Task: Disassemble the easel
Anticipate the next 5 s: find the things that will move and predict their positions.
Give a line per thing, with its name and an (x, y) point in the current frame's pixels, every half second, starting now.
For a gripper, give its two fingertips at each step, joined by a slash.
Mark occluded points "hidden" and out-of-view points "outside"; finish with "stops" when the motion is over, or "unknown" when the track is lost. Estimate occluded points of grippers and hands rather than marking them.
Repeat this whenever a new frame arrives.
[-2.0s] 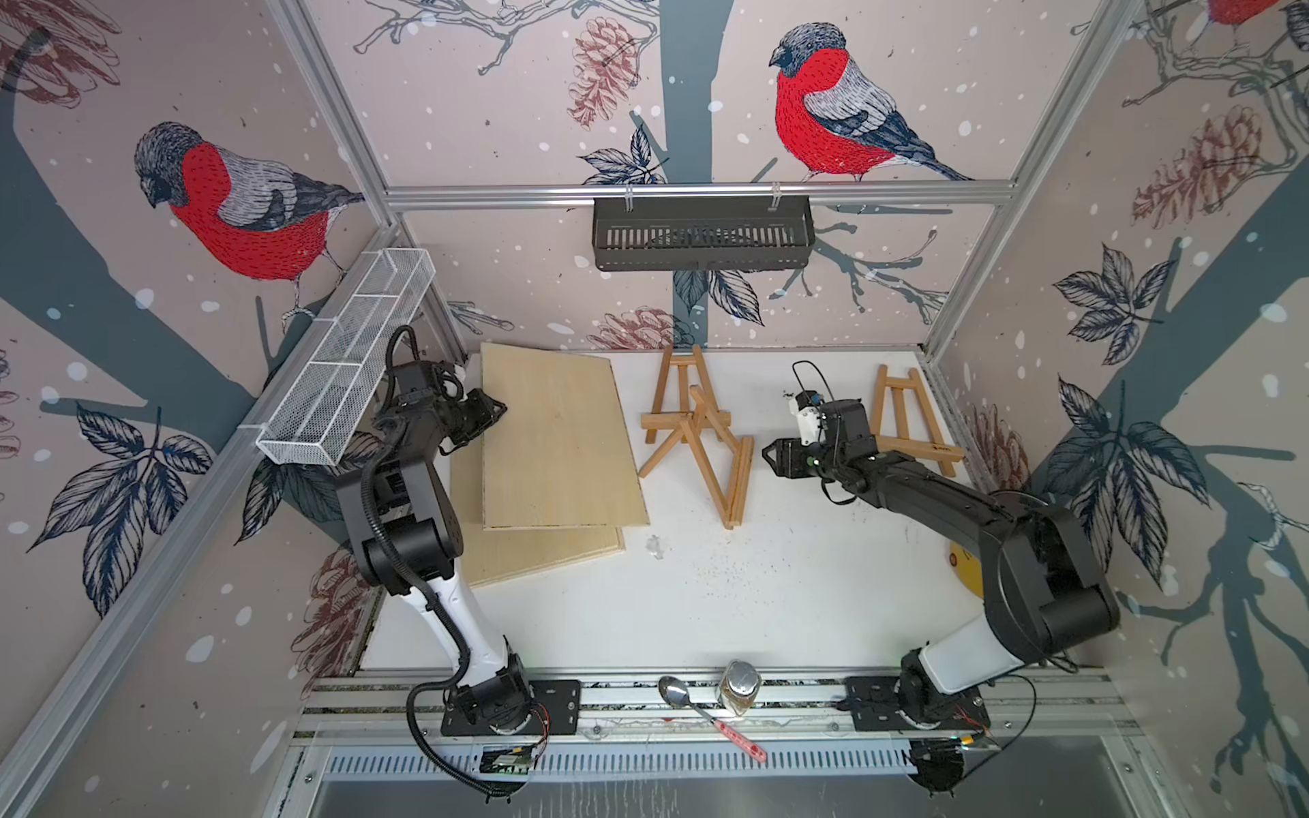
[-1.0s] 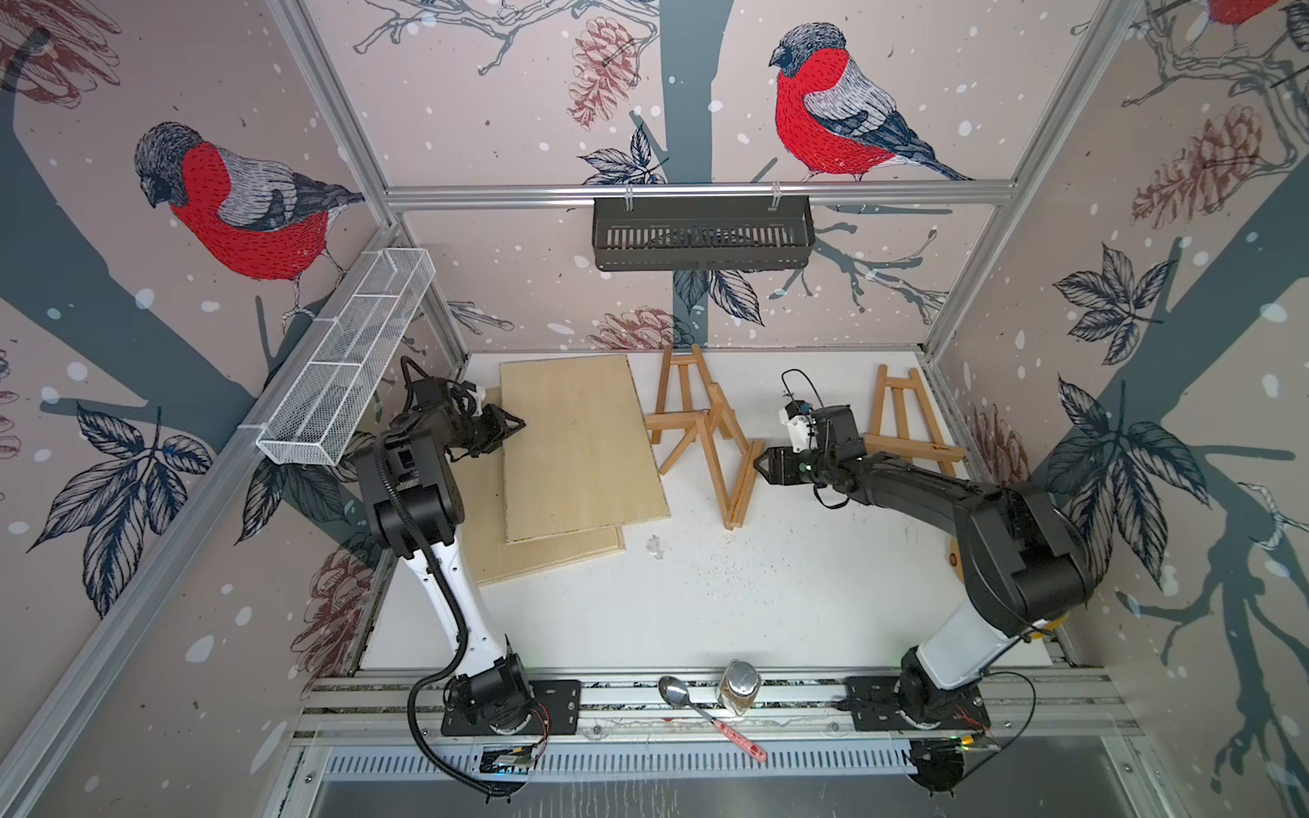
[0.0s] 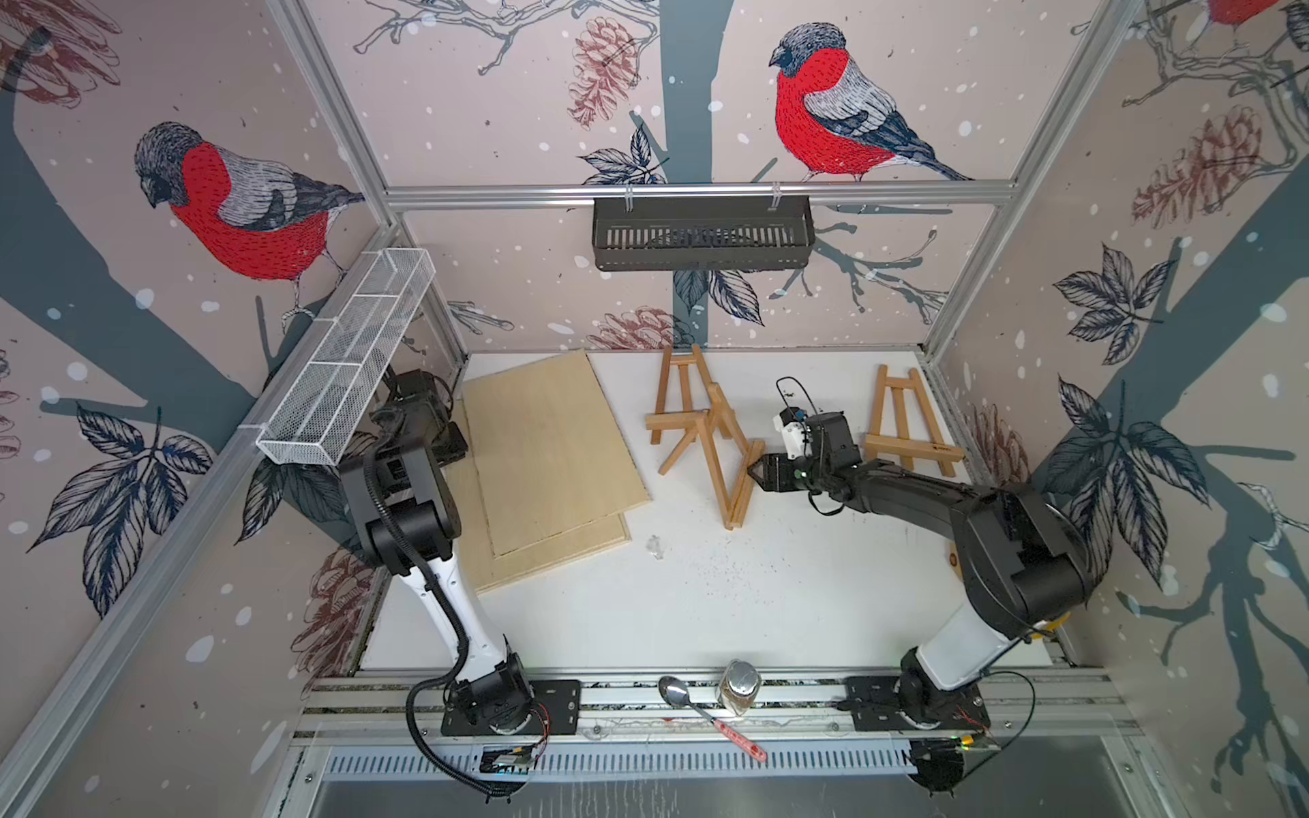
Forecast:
robot's left gripper: (432, 466)/(451, 458) (426, 452)/(441, 447) (506, 396)/(519, 393) (581, 429)/(593, 428) (599, 425)/(612, 424) (625, 424)/(637, 423) stops
robot's right gripper: (749, 471)/(774, 469) (747, 471)/(772, 469) (745, 482)/(770, 481) (738, 483)/(761, 483) (743, 482)/(758, 483) (765, 477)/(776, 479) (763, 458)/(786, 453) (748, 438)/(771, 420) (742, 435)/(760, 416) (735, 436)/(750, 418) (734, 437)/(742, 427)

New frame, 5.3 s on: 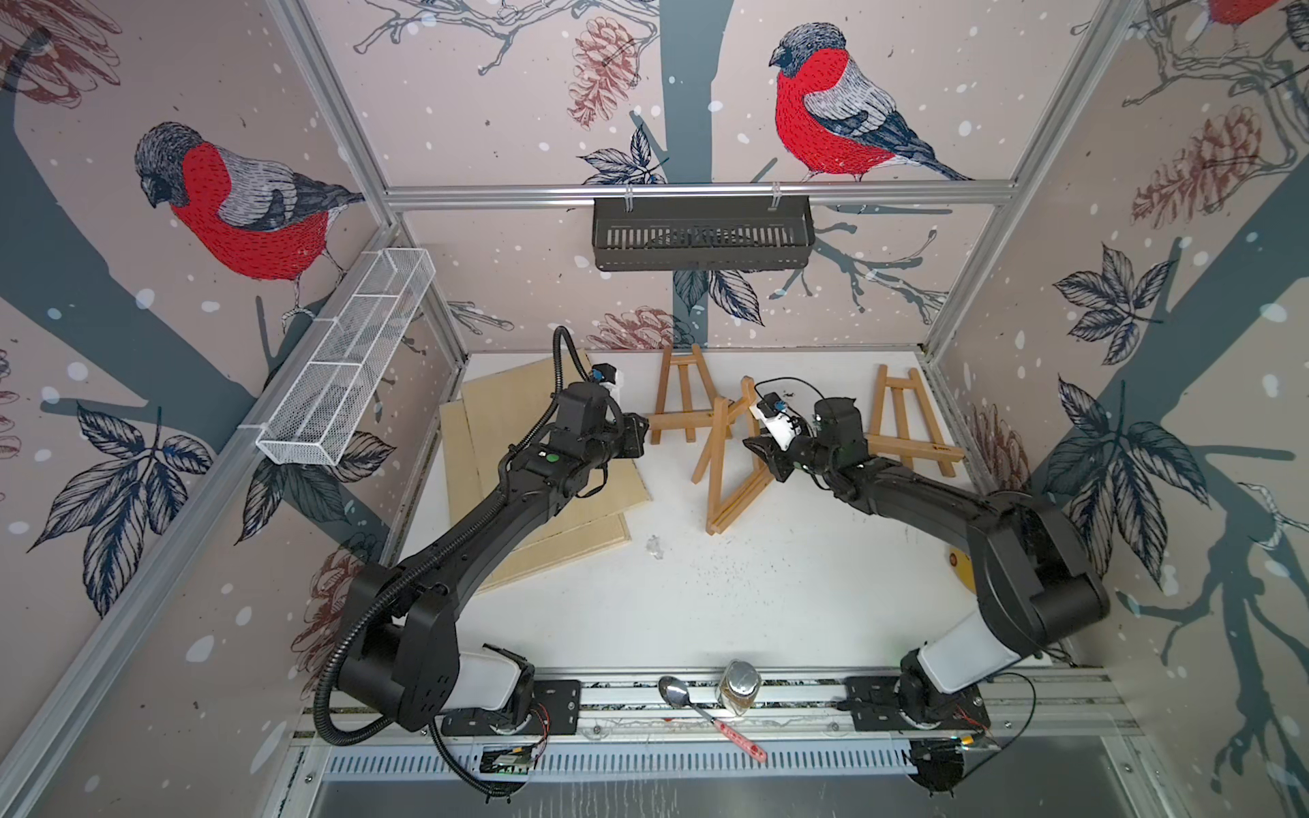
small wooden easel: (738, 452) (775, 440) (812, 427) (816, 409) stops
robot's left gripper: (636, 423)/(647, 422) (631, 420)/(643, 419) (615, 420)/(631, 420) (612, 426)/(628, 426) (612, 429)/(628, 429) (616, 424)/(631, 424) (617, 427)/(632, 427) (598, 424)/(614, 423) (592, 427)/(609, 427) stops
robot's right gripper: (745, 442)/(751, 435) (834, 411)/(845, 408) (859, 435)/(870, 435) (838, 412)/(848, 411) (827, 407)/(836, 405) (830, 404)/(850, 399) (815, 372)/(842, 366) (730, 390)/(754, 383) (704, 398)/(728, 392) (708, 400)/(727, 395) (732, 399)/(750, 394)

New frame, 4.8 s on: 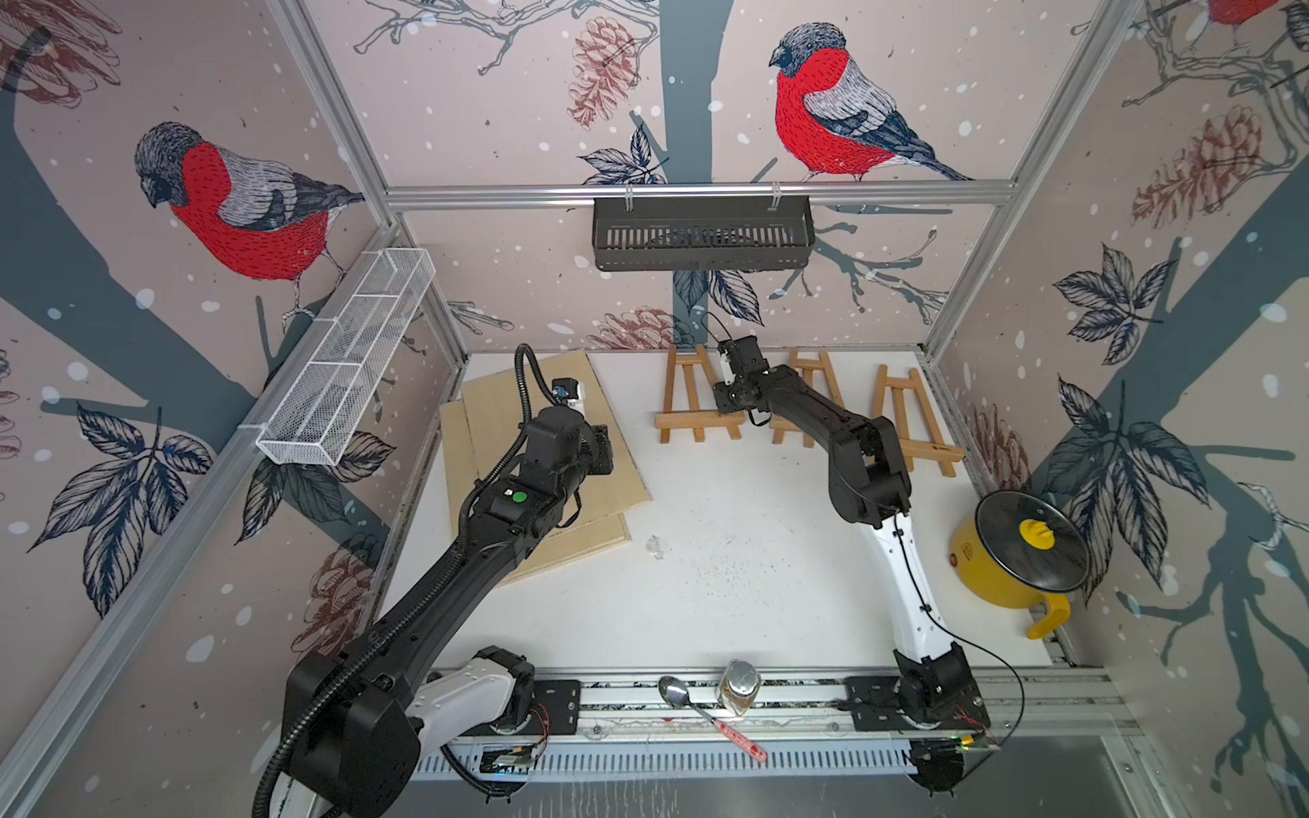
light plywood board: (548, 448) (548, 448) (548, 448) (548, 448) (548, 448) (548, 448) (548, 448) (554, 446) (567, 443) (581, 440) (590, 438)
light plywood board: (530, 474) (530, 474) (530, 474) (530, 474) (530, 474) (530, 474) (530, 474) (534, 474) (546, 471) (557, 469) (567, 466)
small wooden easel: (695, 399) (720, 399) stops
robot's left gripper: (588, 429)/(605, 428) (588, 430)/(605, 429) (571, 434)/(580, 432) (516, 444)/(525, 441) (454, 488)/(462, 484) (427, 505)/(434, 501) (434, 494)/(439, 490) (440, 492)/(445, 488) (456, 475)/(460, 472) (475, 465)/(479, 462) (489, 460)/(493, 457)
robot's right gripper: (718, 399)/(736, 395) (742, 401)/(760, 397) (735, 392)/(760, 384) (676, 413)/(697, 402) (644, 413)/(663, 402) (626, 427)/(644, 415) (622, 428)/(640, 416) (619, 433)/(637, 421) (624, 432)/(642, 421) (636, 434)/(655, 425) (641, 435)/(660, 426)

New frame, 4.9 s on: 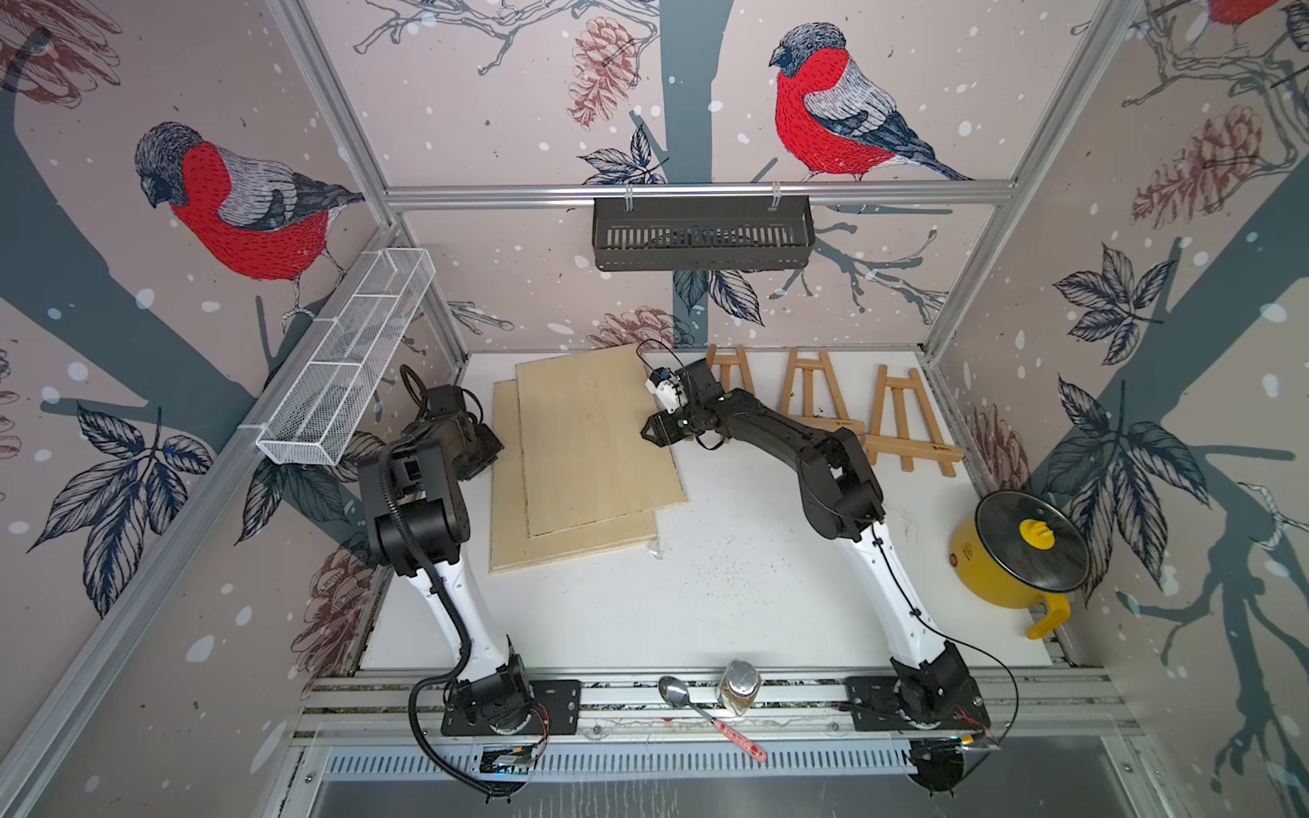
robot's right gripper: (641, 435)/(660, 426) (637, 437)/(656, 428) (631, 440)/(650, 429) (630, 439)/(651, 428) (630, 439)/(650, 429) (634, 438)/(652, 430) (635, 440)/(648, 435) (637, 443)/(647, 439) (637, 443)/(646, 440) (638, 449)/(648, 444) (638, 454)/(648, 450)

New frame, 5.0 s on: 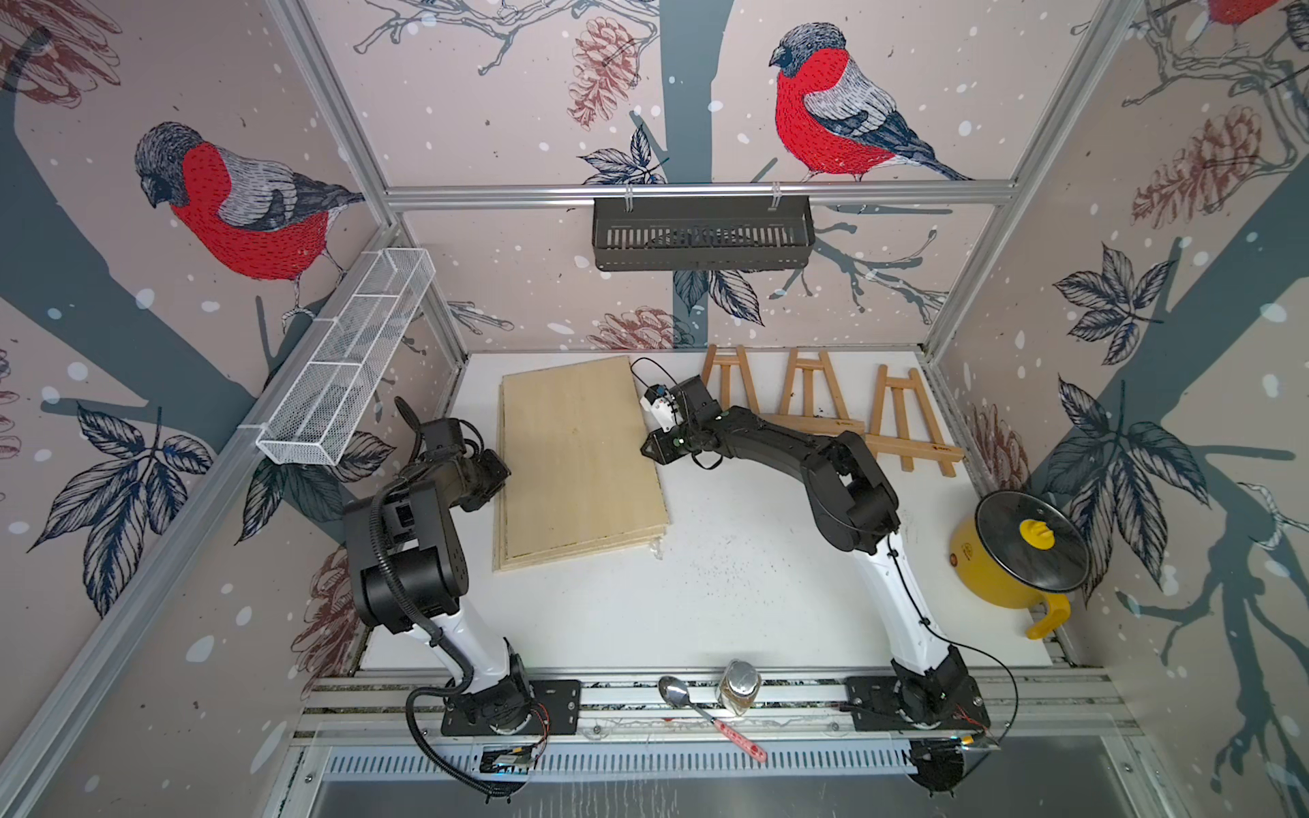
robot's left gripper: (504, 479)/(505, 479) (503, 482)/(504, 481) (515, 482)/(515, 481) (486, 462)/(486, 462) (471, 500)/(471, 500) (480, 503)/(481, 503) (489, 502)/(489, 502) (487, 499)/(487, 499) (486, 459)/(490, 456) (535, 428)/(541, 427) (538, 434)/(548, 433)
robot's right gripper: (638, 454)/(648, 450) (637, 461)/(647, 456) (632, 468)/(642, 462) (640, 463)/(655, 456) (647, 466)/(662, 456) (644, 472)/(659, 460) (644, 471)/(660, 459) (647, 472)/(664, 460) (656, 465)/(676, 453) (709, 438)/(731, 430) (812, 441)/(845, 442)

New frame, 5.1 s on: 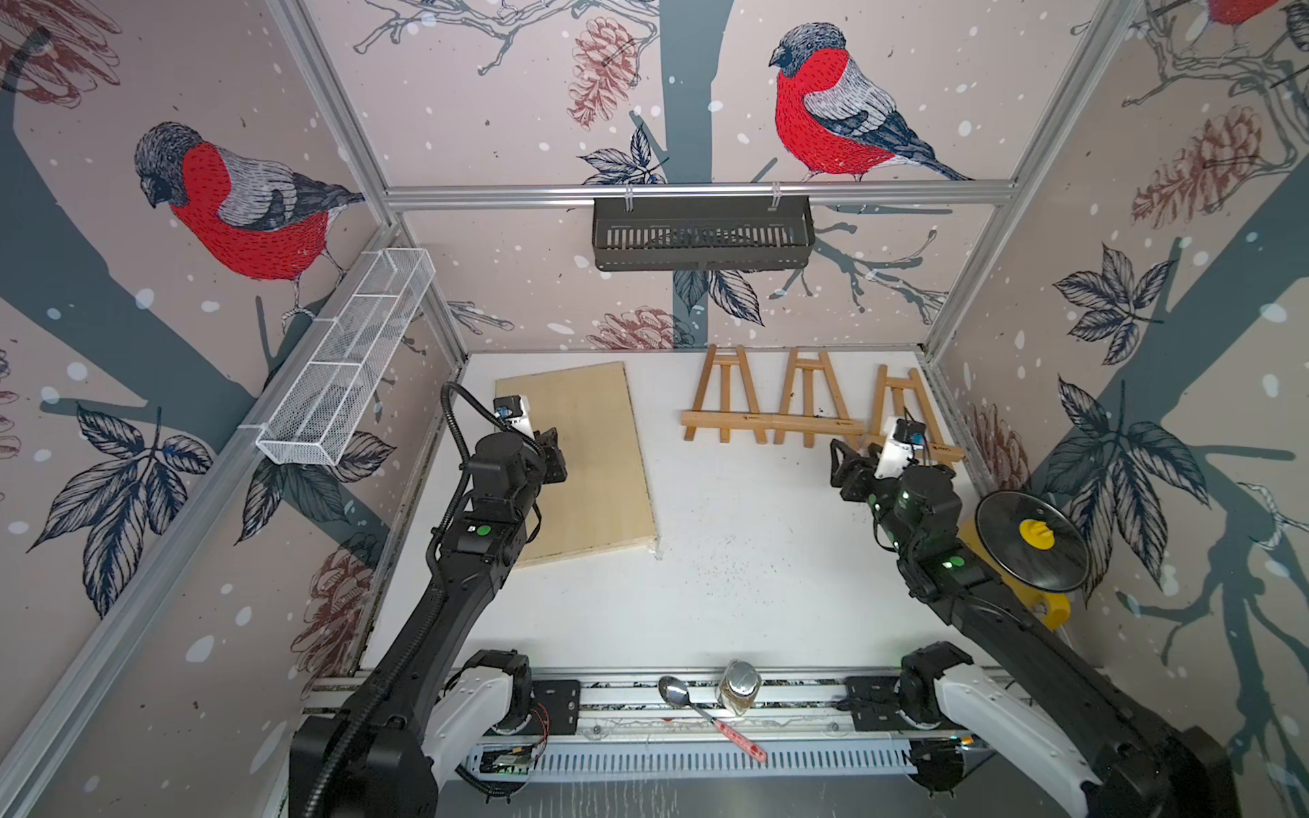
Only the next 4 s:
robot's left gripper: (540, 433)/(554, 431) (522, 444)/(533, 442) (499, 473)/(511, 469) (508, 469)/(557, 465) (511, 457)/(559, 454) stops
robot's right gripper: (833, 442)/(868, 446) (857, 445)/(894, 453) (851, 448)/(889, 456) (845, 446)/(883, 454) (841, 453)/(881, 460) (888, 467)/(932, 482) (879, 470)/(925, 480) (868, 445)/(920, 452) (860, 453)/(911, 459)

